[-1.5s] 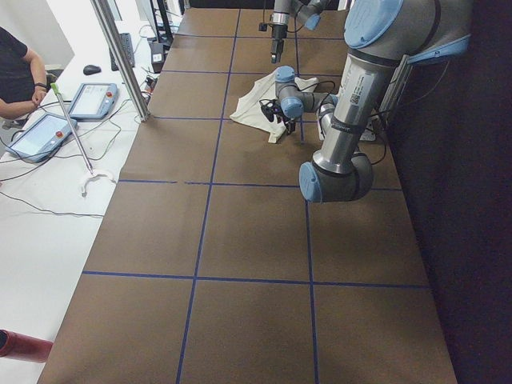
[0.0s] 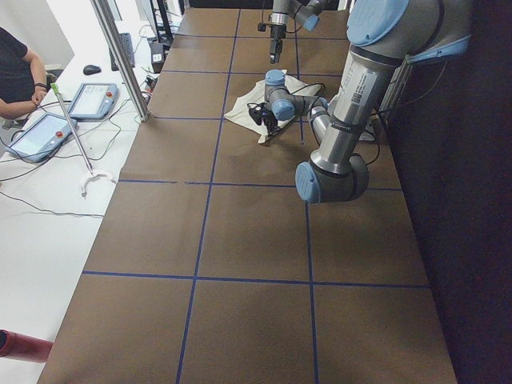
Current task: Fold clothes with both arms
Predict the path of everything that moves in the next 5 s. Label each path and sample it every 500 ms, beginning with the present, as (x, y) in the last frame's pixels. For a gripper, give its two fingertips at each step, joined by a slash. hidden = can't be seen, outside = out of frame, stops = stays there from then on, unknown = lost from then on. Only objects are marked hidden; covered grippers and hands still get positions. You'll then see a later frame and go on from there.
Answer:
cream cloth garment: (266, 107) (257, 112) (248, 117) (243, 119) (240, 119) stops
robot's left gripper: (270, 136)/(269, 135) (233, 143)/(232, 142) (203, 132)/(203, 131) (195, 129)/(195, 128) (193, 130)/(193, 129) (191, 132)/(188, 122) (201, 132)/(197, 116) (219, 127)/(216, 110) (225, 126)/(221, 109) stops
robot's right gripper: (273, 64)/(277, 63) (271, 63)/(275, 62) (269, 62)/(273, 61) (268, 62)/(273, 61) (267, 64)/(272, 62) (266, 66)/(270, 64) (266, 79)/(269, 73) (275, 98)/(276, 87) (278, 105)/(279, 93) stops

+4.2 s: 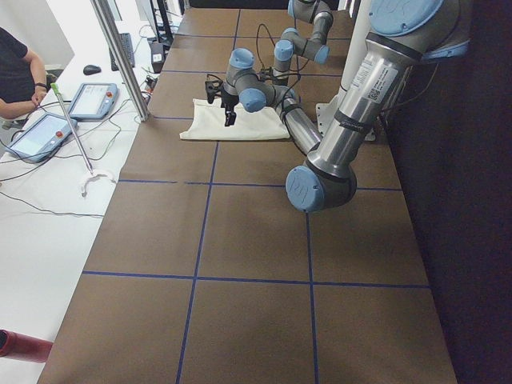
robot's left gripper: (226, 126)/(223, 109) (227, 127)/(224, 109) (227, 127)/(224, 110) (229, 127)/(225, 110) (230, 127)/(226, 110) (231, 125)/(227, 108) (232, 124)/(229, 107) (242, 129)/(238, 113) (277, 132)/(270, 117) (285, 136)/(279, 124) (286, 138)/(281, 127)
robot's right gripper: (278, 108)/(279, 95) (278, 109)/(279, 96) (279, 108)/(279, 95) (278, 105)/(278, 92) (276, 101)/(276, 88) (272, 95)/(271, 81) (265, 89)/(265, 76) (259, 87)/(258, 76) (260, 88)/(259, 79) stops

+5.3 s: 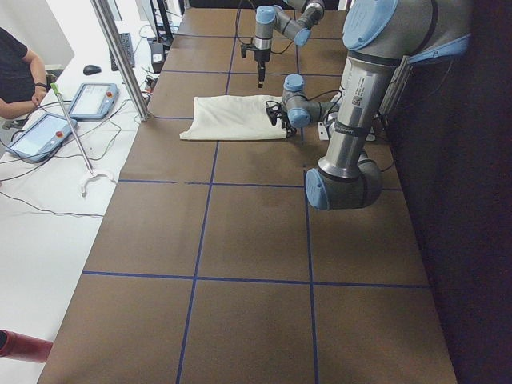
robot's left gripper: (288, 138)/(283, 128) (290, 140)/(286, 132) (289, 137)/(288, 135) (290, 132)/(290, 131) (292, 129)/(291, 128) stops
robot's right gripper: (261, 88)/(260, 80) (260, 88)/(260, 80) (261, 88)/(260, 80) (261, 88)/(261, 80) (268, 96)/(275, 89) (273, 100)/(283, 93) (280, 104)/(289, 97) (280, 106)/(290, 98) stops

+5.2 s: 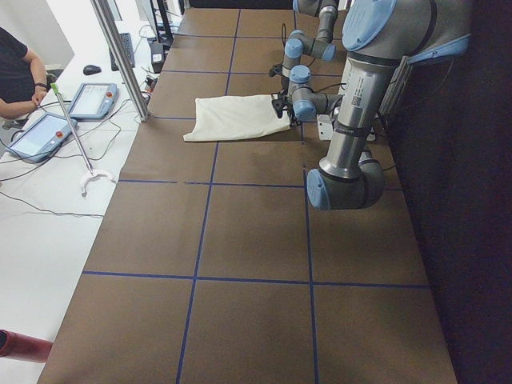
cream cloth garment: (239, 118) (239, 117) (243, 117) (249, 118) (255, 119) (253, 120) (245, 120) (240, 121) (236, 121) (232, 121) (230, 120)
robot's left gripper: (292, 126)/(292, 125) (292, 126)/(292, 125) (292, 125)/(292, 124) (303, 121)/(303, 120) (313, 120)/(312, 119) (295, 113)/(294, 112) (260, 107)/(260, 106) (240, 111)/(239, 110) (232, 118)/(231, 117) (229, 123)/(228, 122) (224, 125)/(224, 124)
robot's right gripper: (283, 107)/(288, 102) (283, 105)/(284, 103) (283, 102)/(283, 102) (293, 97)/(294, 97) (302, 96)/(302, 96) (282, 89)/(282, 89) (256, 87)/(257, 87) (237, 93)/(238, 93) (230, 98)/(230, 97) (222, 95)/(223, 95) (215, 96)/(221, 93)

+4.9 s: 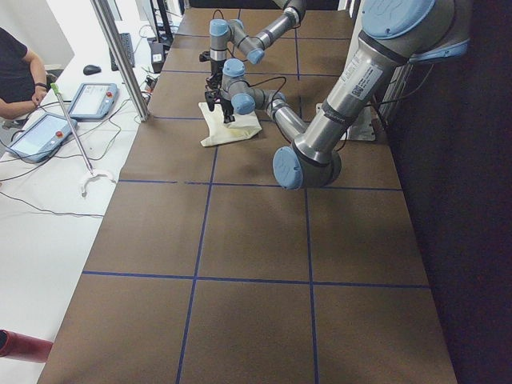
robot's left gripper: (226, 123)/(226, 122) (215, 137)/(212, 125) (226, 134)/(222, 117) (220, 138)/(217, 119) (188, 176)/(191, 156) (160, 231)/(177, 212) (184, 265)/(203, 243) (196, 281)/(213, 256) (198, 282)/(214, 257) (199, 283)/(213, 257) (202, 281)/(212, 254)
robot's right gripper: (217, 96)/(221, 95) (209, 89)/(222, 85) (209, 83)/(221, 78) (209, 61)/(216, 55) (220, 34)/(221, 26) (239, 15)/(238, 8) (244, 3)/outside (250, 1)/outside stops

